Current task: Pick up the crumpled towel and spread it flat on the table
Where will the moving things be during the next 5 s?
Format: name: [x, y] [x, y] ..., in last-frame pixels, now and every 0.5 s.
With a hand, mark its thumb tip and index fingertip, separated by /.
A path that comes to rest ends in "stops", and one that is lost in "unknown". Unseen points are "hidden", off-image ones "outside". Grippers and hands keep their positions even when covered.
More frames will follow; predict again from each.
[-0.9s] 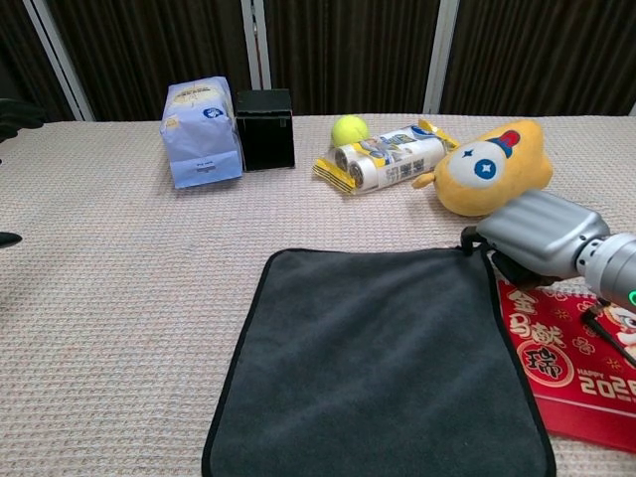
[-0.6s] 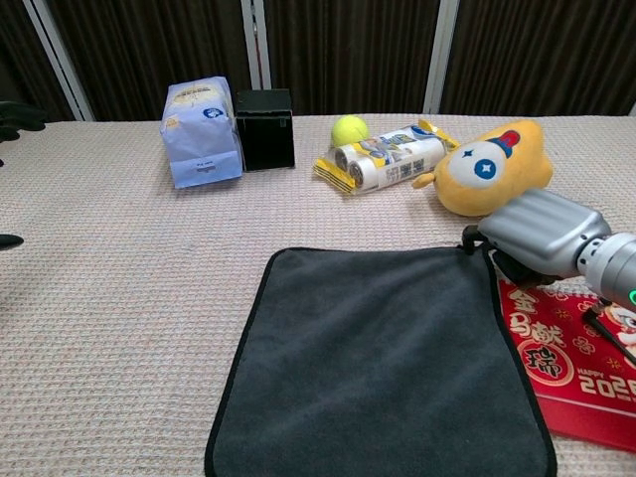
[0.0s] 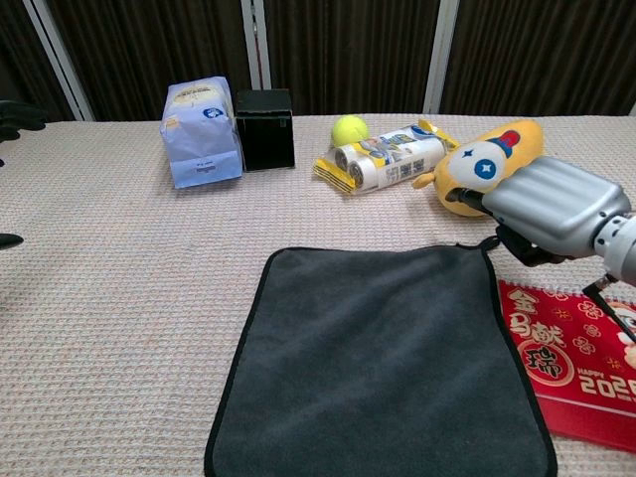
dark gray towel: [381, 363] [381, 363] [381, 363] [381, 363] [381, 363] [380, 363] [378, 362] [369, 360] stops
left robot hand: [23, 240]/[49, 117] [26, 252]/[56, 120] [68, 240]/[110, 135] [162, 204]/[227, 167] [256, 233]/[304, 218] [263, 264]/[310, 251] [254, 273]/[302, 260] [238, 264]/[284, 253] [235, 260]/[281, 248] [211, 278]/[263, 197] [92, 269]/[118, 148]
right robot hand: [499, 231]/[447, 198] [552, 230]/[500, 157] outside outside outside outside outside outside outside outside outside

